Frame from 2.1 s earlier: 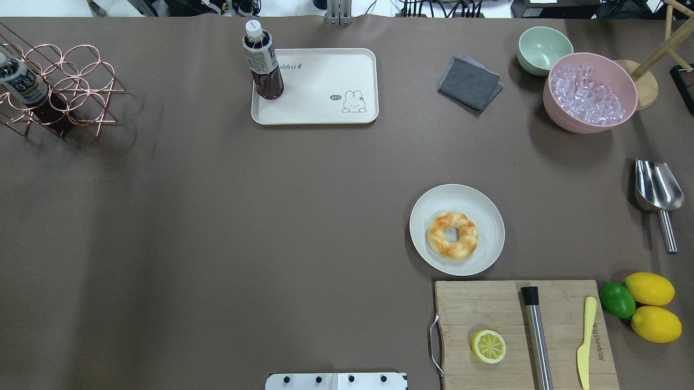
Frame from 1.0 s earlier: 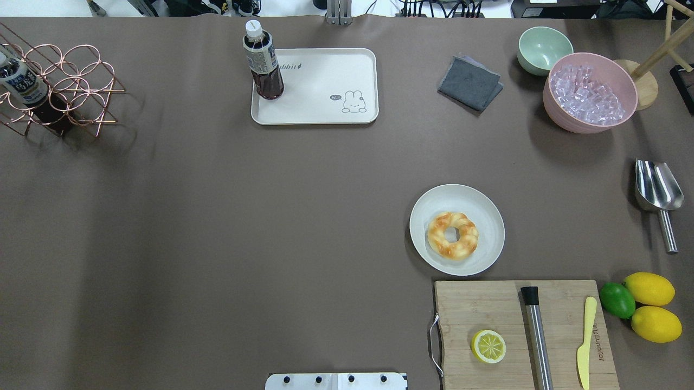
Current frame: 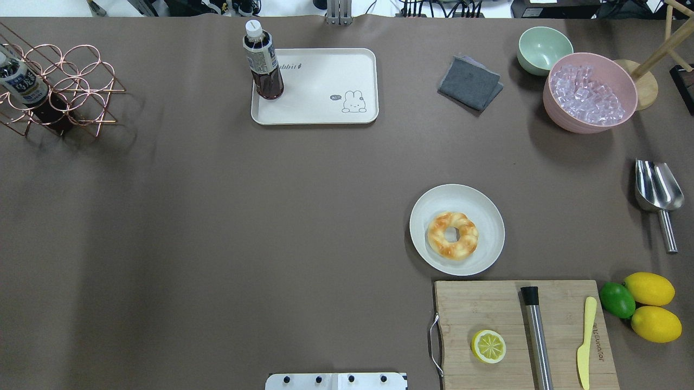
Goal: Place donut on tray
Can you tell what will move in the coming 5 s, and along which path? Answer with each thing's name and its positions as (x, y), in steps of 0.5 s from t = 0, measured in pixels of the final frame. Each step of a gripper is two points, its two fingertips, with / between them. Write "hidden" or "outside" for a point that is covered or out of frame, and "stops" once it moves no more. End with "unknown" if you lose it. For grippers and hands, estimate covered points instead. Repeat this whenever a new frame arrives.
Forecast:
black robot gripper: outside outside outside outside outside (608, 141)/(602, 156) (534, 169)/(532, 182) (493, 203)/(495, 214) (486, 212)/(488, 222) (483, 215)/(485, 223) (487, 203)/(489, 206)

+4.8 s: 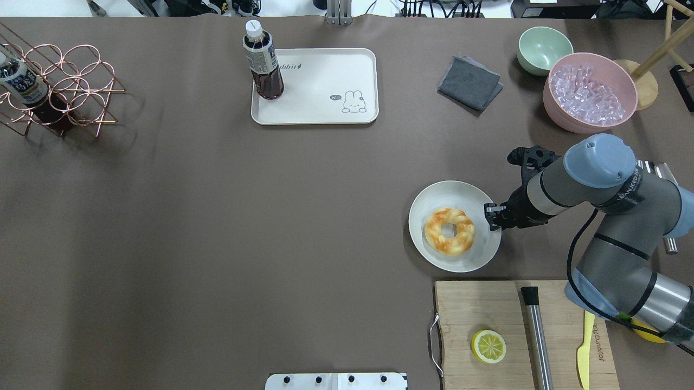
golden ring donut: (449, 231) (449, 210) (415, 165) (368, 110) (339, 87) (326, 83) (316, 80) stops
round white plate: (454, 226) (454, 206) (421, 160) (374, 108) (345, 85) (332, 81) (323, 78) stops
black robot gripper: (485, 212)/(487, 216) (491, 188)/(493, 192) (459, 146)/(460, 151) (403, 102)/(405, 107) (364, 84)/(367, 88) (344, 79)/(346, 84) (327, 75)/(331, 82) (333, 75)/(339, 89) (382, 81)/(387, 97) (480, 100)/(481, 115) (597, 130)/(594, 145)

